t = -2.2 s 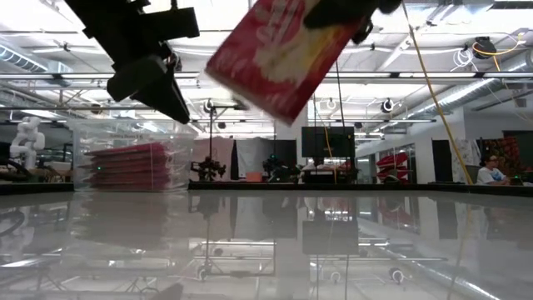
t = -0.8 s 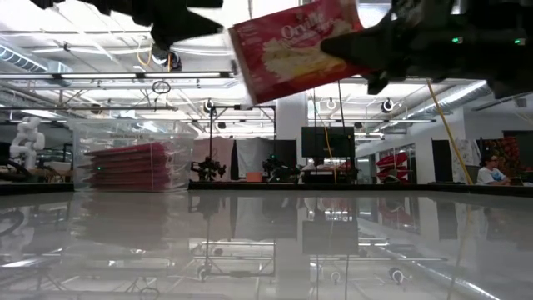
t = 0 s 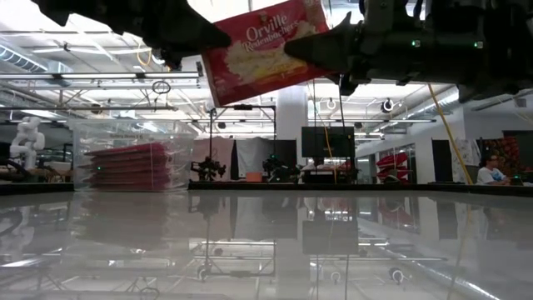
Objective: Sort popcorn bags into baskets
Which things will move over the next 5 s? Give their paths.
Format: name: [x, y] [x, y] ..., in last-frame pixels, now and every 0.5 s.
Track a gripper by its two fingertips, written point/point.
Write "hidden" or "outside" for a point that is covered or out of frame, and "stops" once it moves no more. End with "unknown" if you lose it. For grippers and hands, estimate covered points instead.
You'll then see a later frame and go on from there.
red popcorn bag: [268, 50] [254, 44] [200, 51] [156, 77] [149, 92] [135, 109] [137, 105] [131, 106] [125, 111] stops
robot's left gripper: [230, 47]/[230, 42] [220, 34]/[219, 32] [164, 39]/[164, 38] [140, 62]/[140, 62] [136, 79]/[136, 79] [123, 91]/[123, 91] [122, 91]/[123, 91] [118, 89]/[118, 89] [110, 95]/[111, 95] stops
robot's right gripper: [285, 50]/[286, 52] [288, 57]/[289, 62] [308, 86]/[308, 92] [308, 87]/[308, 93] [309, 88]/[309, 94] stops

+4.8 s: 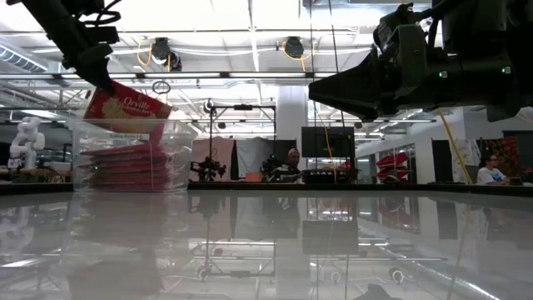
red popcorn bag: [127, 112] [132, 112] [162, 86] [196, 64] [171, 104] [145, 100] [141, 115] [135, 134] [129, 144] stops
robot's left gripper: [112, 94]/[114, 95] [120, 91]/[123, 91] [141, 77]/[142, 76] [175, 51]/[175, 50] [154, 89]/[155, 88] [131, 81]/[131, 80] [130, 95]/[130, 94] [132, 100]/[135, 100] [151, 101]/[156, 102] [154, 137]/[157, 138] [148, 133]/[148, 133]
robot's right gripper: [309, 91]/[309, 97] [309, 91]/[309, 97] [309, 93]/[309, 99] [310, 99]/[310, 104] [316, 108]/[312, 113] stops

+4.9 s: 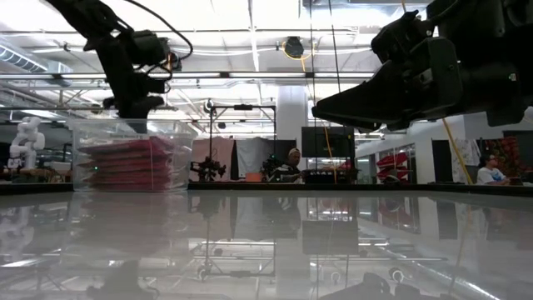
robot's left gripper: [145, 138]/[146, 138] [148, 119]/[149, 119] [161, 95]/[161, 95] [168, 102]/[170, 102] [165, 118]/[165, 118] [144, 135]/[144, 135] [142, 137]/[142, 137] [137, 143]/[137, 143] [138, 144]/[138, 144] [149, 107]/[149, 107] [194, 56]/[194, 55]
robot's right gripper: [317, 110]/[313, 115] [317, 110]/[313, 115] [303, 110]/[303, 114] [292, 120]/[293, 124] [294, 130]/[294, 133] [294, 131]/[294, 133] [294, 131]/[294, 133] [294, 131]/[294, 133] [294, 130]/[294, 133] [294, 130]/[294, 133] [307, 116]/[306, 122]

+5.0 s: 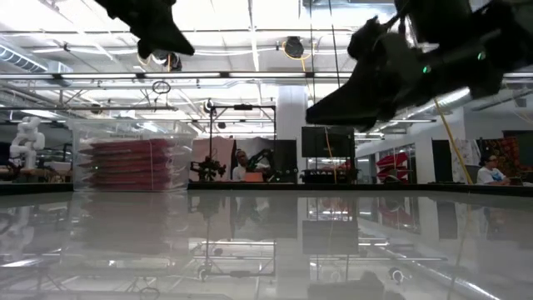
red popcorn bag: hidden hidden hidden hidden hidden hidden hidden [530, 135] [512, 146] [483, 156] [468, 155]
robot's left gripper: [194, 56]/[194, 55] [217, 17]/[216, 16] [244, 21]/[242, 17] [256, 35]/[255, 29] [249, 23]/[247, 16] [248, 25]/[246, 18] [248, 25]/[246, 18] [248, 27]/[246, 20] [297, 44]/[299, 29] [372, 88]/[402, 48] [393, 136]/[426, 110]
robot's right gripper: [307, 116]/[306, 122] [398, 72]/[388, 87] outside outside outside outside outside outside [475, 119]/[475, 119] [437, 110]/[437, 110] [424, 100]/[424, 100]

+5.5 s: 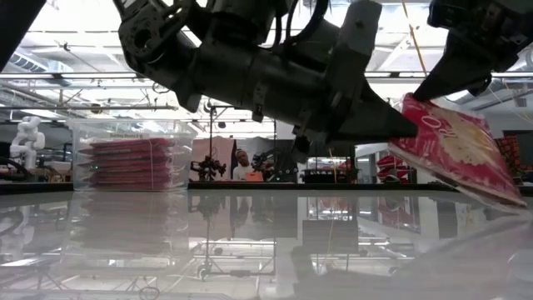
red popcorn bag: [456, 152] [406, 131] [356, 118] [325, 128] [325, 128] [328, 129] [329, 127] [327, 114] [325, 102] [325, 93] [284, 61]
robot's left gripper: [410, 127]/[412, 126] [374, 140]/[375, 139] [300, 93]/[300, 92] [262, 108]/[262, 107] [270, 103]/[269, 102] [272, 102]/[272, 101] [253, 114]/[257, 111] [250, 105]/[255, 91] [264, 96]/[267, 79] [273, 88]/[273, 86] [246, 41]/[246, 39]
robot's right gripper: [415, 97]/[415, 97] [421, 80]/[420, 86] [423, 63]/[417, 78] [428, 99]/[412, 119] [383, 113]/[371, 130] [360, 130]/[359, 131] [360, 131]/[360, 132] [358, 120]/[357, 121] [353, 106]/[352, 107] [352, 109]/[351, 110] [337, 91]/[334, 97]

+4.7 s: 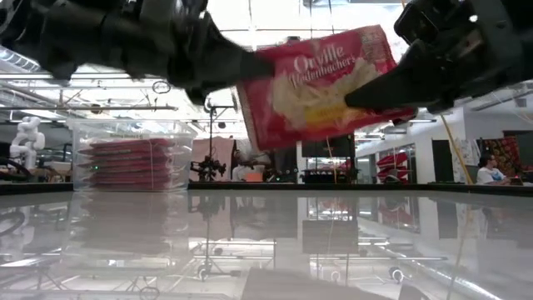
red popcorn bag: [325, 87] [255, 48] [178, 27] [165, 44] [160, 68] [150, 83] [140, 97] [132, 117] [127, 142] stops
robot's left gripper: [273, 72]/[273, 69] [216, 23]/[215, 20] [154, 17]/[153, 17] [146, 31]/[146, 31] [147, 51]/[148, 51] [132, 71]/[132, 71] [127, 84]/[127, 83] [125, 87]/[125, 87] [125, 87]/[127, 86] [146, 105]/[148, 106] [161, 124]/[171, 127]
robot's right gripper: [347, 105]/[346, 107] [332, 105]/[331, 111] [332, 108]/[331, 113] [339, 122]/[335, 126] [343, 130]/[339, 133] [355, 131]/[346, 137] [355, 132]/[346, 137] [356, 132]/[346, 137] [355, 130]/[345, 136] [354, 131]/[344, 135] [331, 133]/[331, 137]

